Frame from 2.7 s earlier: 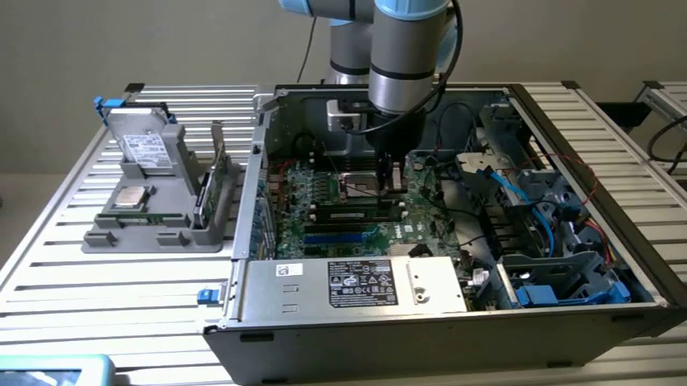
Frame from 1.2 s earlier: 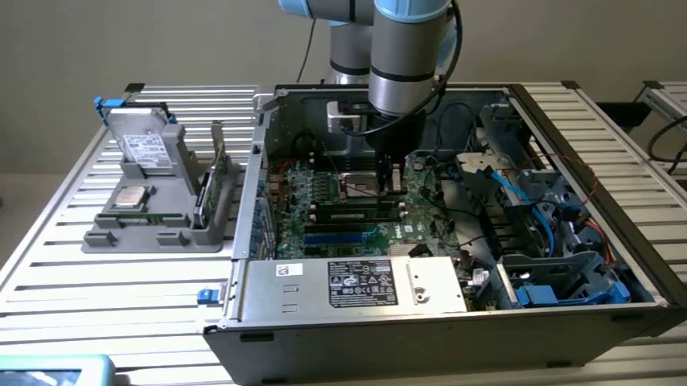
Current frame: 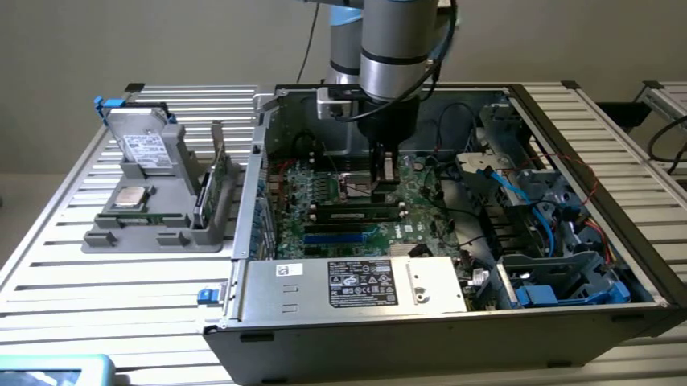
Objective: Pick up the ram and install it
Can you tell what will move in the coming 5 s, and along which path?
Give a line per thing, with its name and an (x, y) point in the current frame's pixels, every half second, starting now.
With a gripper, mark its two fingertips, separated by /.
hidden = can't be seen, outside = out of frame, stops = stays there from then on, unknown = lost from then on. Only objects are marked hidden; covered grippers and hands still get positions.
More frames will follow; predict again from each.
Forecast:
gripper: (377, 201)/(377, 201) (368, 199)/(368, 199) (356, 199)/(356, 200) (341, 200)/(341, 201) (332, 204)/(332, 204) (331, 207)/(331, 207) (330, 208)/(330, 209) (330, 210)/(330, 210) (330, 210)/(330, 211) (330, 211)/(330, 211) (333, 205)/(333, 205)

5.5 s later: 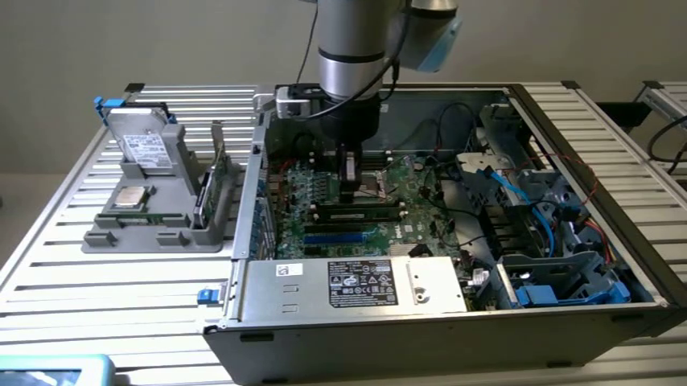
gripper: (346, 201)/(346, 202) (359, 200)/(359, 201) stops

